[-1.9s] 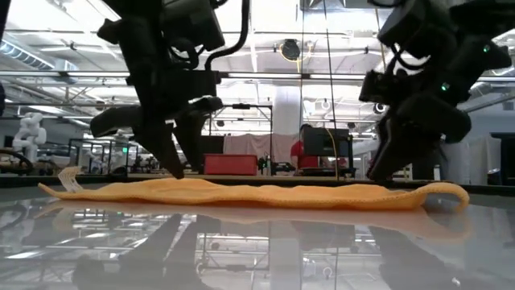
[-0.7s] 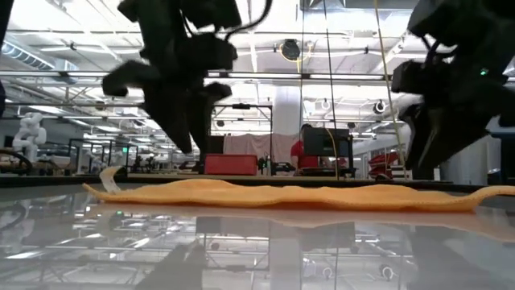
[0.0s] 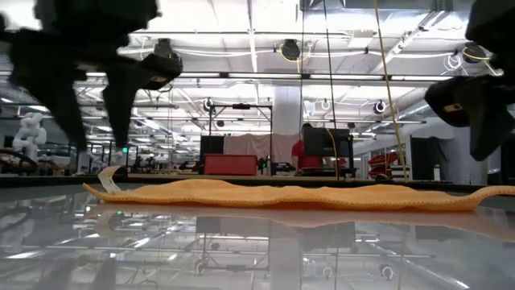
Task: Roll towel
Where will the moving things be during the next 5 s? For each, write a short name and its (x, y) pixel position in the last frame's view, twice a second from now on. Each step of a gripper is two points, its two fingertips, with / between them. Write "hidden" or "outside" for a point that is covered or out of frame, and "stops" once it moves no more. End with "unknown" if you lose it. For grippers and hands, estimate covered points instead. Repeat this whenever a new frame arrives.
orange towel: (294, 196) (294, 196) (296, 197) (312, 195) (327, 179) (332, 159) (328, 167) (324, 175) (327, 183) (327, 188) (327, 188)
robot's left gripper: (125, 147)/(89, 150) (116, 178)/(77, 188) (117, 199)/(97, 207) (118, 198)/(117, 198) (160, 129)/(159, 129) (204, 116)/(204, 116) (214, 126)/(214, 126) (213, 149)/(213, 149) (224, 156)/(224, 158) (223, 153)/(224, 161) (232, 159)/(230, 164)
robot's right gripper: outside/(478, 156) outside/(482, 170) outside/(488, 193) outside/(502, 203) outside (452, 123)/(452, 123) (419, 134)/(419, 134) (402, 142)/(402, 142) (405, 158)/(406, 158) (409, 164)/(412, 157) (400, 164)/(402, 159)

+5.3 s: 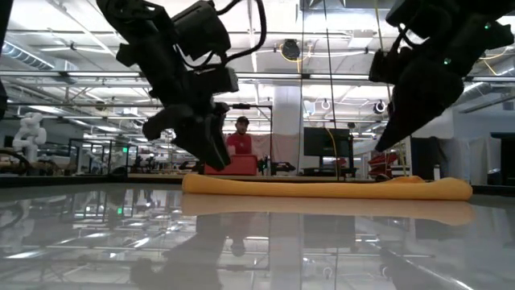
orange towel: (327, 188) (327, 188) (327, 189) (326, 189) (322, 189) (317, 189) (314, 189) (313, 191) (309, 191) (298, 190) (295, 190)
robot's left gripper: (229, 163)/(223, 168) (264, 150)/(262, 153) (278, 171)/(281, 175) (264, 194)/(265, 202) (262, 196)/(263, 204) (264, 173)/(265, 179) (222, 172)/(220, 178) (193, 183)/(187, 191) (197, 174)/(192, 183) (198, 158)/(194, 166) (205, 155)/(203, 162)
robot's right gripper: (379, 149)/(378, 150) (331, 158)/(331, 159) (314, 187)/(319, 184) (340, 199)/(343, 194) (427, 190)/(424, 184) (424, 147)/(423, 145) (397, 162)/(398, 157) (400, 202)/(399, 197) (393, 181)/(389, 187) (372, 162)/(366, 165) (356, 170)/(351, 168)

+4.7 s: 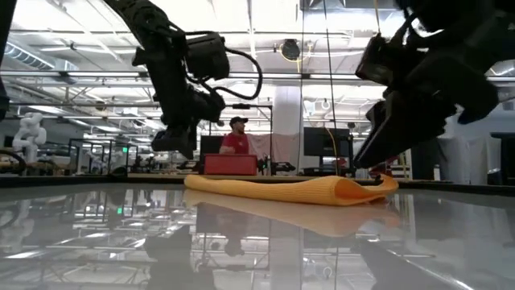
orange towel: (295, 190) (295, 190) (292, 192) (275, 193) (274, 193) (274, 193) (261, 192) (249, 192) (239, 192) stops
robot's left gripper: (195, 148)/(192, 157) (221, 160)/(221, 166) (236, 184)/(236, 189) (243, 181)/(241, 187) (251, 154)/(247, 160) (236, 180)/(226, 186) (217, 194)/(203, 202) (233, 142)/(221, 148) (189, 129)/(158, 138) (188, 192)/(157, 214) (185, 184)/(156, 208)
robot's right gripper: (361, 164)/(356, 164) (356, 174)/(352, 172) (364, 209)/(358, 208) (329, 193)/(322, 199) (323, 137)/(319, 137) (294, 167)/(294, 165) (293, 194)/(293, 190) (303, 143)/(297, 142) (340, 161)/(309, 144) (318, 205)/(294, 182) (309, 212)/(296, 197)

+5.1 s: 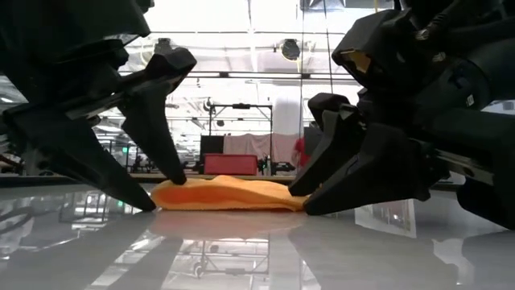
orange towel: (237, 194) (240, 192) (243, 193) (244, 195) (257, 196) (262, 188) (267, 193) (271, 194) (280, 192) (278, 192) (283, 192)
robot's left gripper: (184, 187)/(155, 212) (194, 163)/(162, 200) (202, 182)/(170, 217) (172, 208)/(164, 215) (180, 203)/(180, 203) (189, 180)/(189, 180) (185, 189)/(185, 189) (198, 187)/(198, 187) (210, 176)/(210, 176) (195, 187)/(195, 186) (177, 192)/(176, 192)
robot's right gripper: (309, 212)/(296, 198) (305, 210)/(299, 204) (299, 207)/(299, 206) (302, 211)/(302, 211) (323, 205)/(323, 205) (325, 162)/(325, 162) (384, 157)/(368, 166) (388, 164)/(351, 152) (341, 219)/(323, 192) (339, 222)/(338, 222) (348, 191)/(348, 191)

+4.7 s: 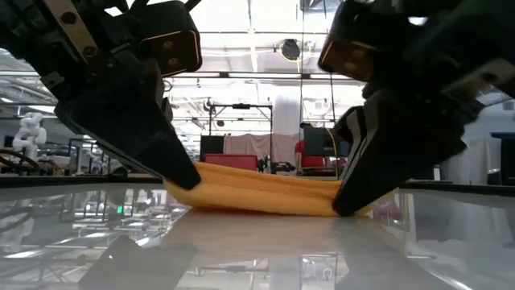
orange towel: (278, 193) (286, 192) (294, 192) (298, 192) (295, 191) (295, 191) (306, 193) (315, 196) stops
robot's left gripper: (191, 188)/(191, 188) (166, 195)/(165, 195) (161, 152)/(136, 134) (158, 80)/(73, 78) (257, 192)/(223, 213) (242, 209)/(215, 230) (228, 226)/(204, 244) (212, 247)/(210, 248) (217, 230)/(217, 230) (254, 169)/(254, 169) (263, 180)/(263, 180)
robot's right gripper: (350, 211)/(350, 211) (354, 185)/(354, 185) (361, 192)/(361, 192) (352, 185)/(352, 185) (340, 176)/(340, 176) (342, 175)/(342, 175) (377, 171)/(374, 176) (460, 171)/(409, 192) (496, 47)/(425, 72) outside/(474, 132) (469, 167)/(416, 145)

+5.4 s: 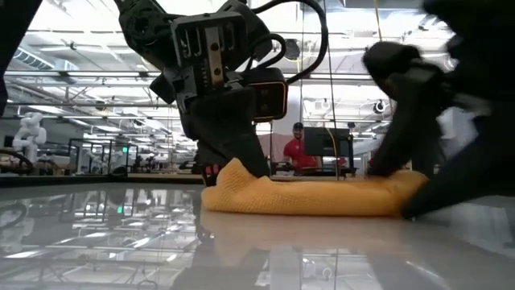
orange towel: (313, 194) (311, 185) (309, 176) (307, 168) (313, 176) (316, 184) (312, 187) (313, 189) (314, 189) stops
robot's left gripper: (260, 176)/(260, 176) (252, 180)/(252, 180) (213, 181)/(213, 181) (207, 109)/(207, 106) (179, 111)/(157, 63) (206, 98)/(162, 71) (227, 154)/(199, 165) (227, 194)/(220, 200) (225, 198)/(225, 198) (235, 193)/(235, 194) (230, 188)/(229, 188)
robot's right gripper: (393, 205)/(365, 179) (365, 213)/(361, 210) (378, 163)/(378, 163) (377, 171)/(377, 171) (378, 179)/(378, 179) (366, 183)/(366, 183) (353, 182)/(353, 182) (356, 179)/(356, 180) (389, 114)/(368, 139) (407, 119)/(358, 124) (400, 220)/(366, 208)

